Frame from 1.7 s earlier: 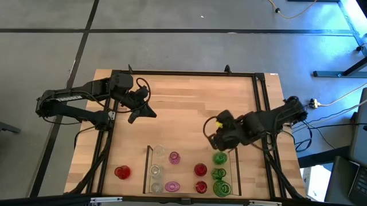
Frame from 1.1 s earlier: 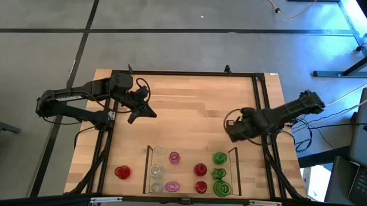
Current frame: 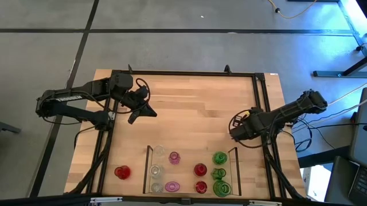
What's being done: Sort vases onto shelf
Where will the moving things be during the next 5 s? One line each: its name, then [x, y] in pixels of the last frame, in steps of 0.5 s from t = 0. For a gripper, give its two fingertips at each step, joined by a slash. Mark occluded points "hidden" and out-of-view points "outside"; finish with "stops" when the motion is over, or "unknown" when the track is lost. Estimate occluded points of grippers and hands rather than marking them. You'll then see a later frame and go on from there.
pink glass vase: hidden hidden hidden hidden hidden [223, 139] [203, 137] [190, 146] [184, 163] [179, 170] [176, 171]
robot's right gripper: [249, 126]/[252, 127] [248, 128]/[251, 128] [246, 127]/[249, 128] [248, 131]/[251, 131] [241, 133]/[241, 133] [231, 133]/[231, 133] [212, 125]/[212, 125] [196, 143]/[196, 143] [193, 162]/[193, 162] [186, 172]/[186, 172] [181, 164]/[181, 164]

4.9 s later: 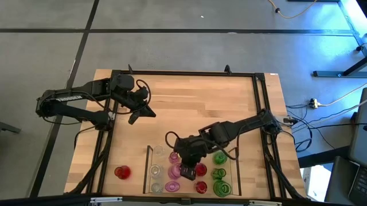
robot's right gripper: [182, 166]/[182, 166] [180, 166]/[180, 166] [179, 167]/[179, 167] [178, 168]/[178, 168] [178, 166]/[178, 166] [177, 167]/[177, 167] [177, 167]/[177, 167] [177, 168]/[177, 167] stops

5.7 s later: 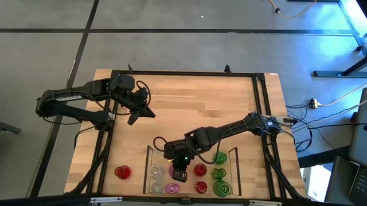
robot's left gripper: [155, 116]/[155, 117] [155, 116]/[155, 117] [155, 117]/[155, 117] [155, 117]/[155, 117] [155, 117]/[155, 117] [141, 121]/[141, 121] [115, 142]/[115, 142] [119, 157]/[119, 157] [113, 166]/[115, 171] [114, 163]/[117, 168] [117, 168]/[118, 170]
robot's right gripper: [174, 170]/[174, 169] [176, 168]/[177, 167] [180, 165]/[180, 164] [184, 169]/[184, 167] [182, 170]/[182, 169] [191, 153]/[191, 152] [206, 116]/[206, 115] [210, 100]/[210, 99] [210, 101]/[210, 100] [209, 106]/[210, 105] [209, 107]/[210, 106]

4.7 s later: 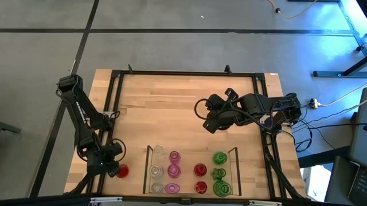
red bulb vase: [121, 171] [122, 164] [133, 126] [166, 119] [186, 131] [192, 146] [194, 154] [196, 155] stops
robot's left gripper: [116, 167]/[119, 171] [117, 166]/[118, 167] [122, 123]/[123, 123] [162, 113]/[162, 114] [182, 127]/[181, 128] [190, 140]/[190, 141] [192, 147]/[192, 148] [195, 150]/[195, 151] stops
robot's right gripper: [209, 107]/[210, 106] [209, 107]/[210, 106] [209, 107]/[210, 106] [209, 110]/[210, 109] [234, 113]/[235, 112] [237, 128]/[238, 127] [235, 130]/[235, 130] stops

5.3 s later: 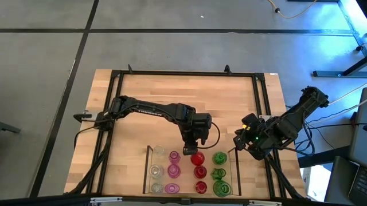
robot's left gripper: [195, 151]/[195, 152] [195, 151]/[195, 153] [195, 150]/[195, 153] [196, 146]/[196, 149] [193, 136]/[193, 138] [189, 146]/[189, 147] [193, 151]/[193, 151] [195, 153]/[195, 153] [198, 150]/[198, 150] [206, 129]/[206, 129] [185, 96]/[185, 96]
robot's right gripper: [236, 132]/[236, 131] [236, 132]/[236, 131] [236, 132]/[237, 132] [237, 132]/[238, 131] [237, 130]/[238, 130] [237, 129]/[238, 129] [237, 129]/[238, 129] [237, 130]/[238, 129] [237, 130]/[238, 129] [235, 118]/[235, 117] [254, 97]/[254, 97]

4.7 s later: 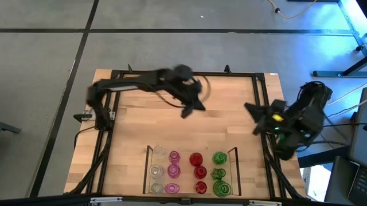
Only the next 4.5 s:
robot's left gripper: [206, 112]/[206, 112] [168, 93]/[168, 93] [155, 96]/[155, 96] [157, 102]/[157, 102] [156, 108]/[156, 108] [154, 112]/[154, 112] [151, 116]/[151, 116] stops
robot's right gripper: [244, 105]/[244, 104] [251, 95]/[251, 95] [249, 96]/[249, 96] [245, 102]/[245, 102] [245, 102]/[245, 102] [241, 111]/[241, 111] [240, 117]/[240, 117] [240, 117]/[240, 117] [240, 116]/[240, 116] [239, 120]/[239, 120]

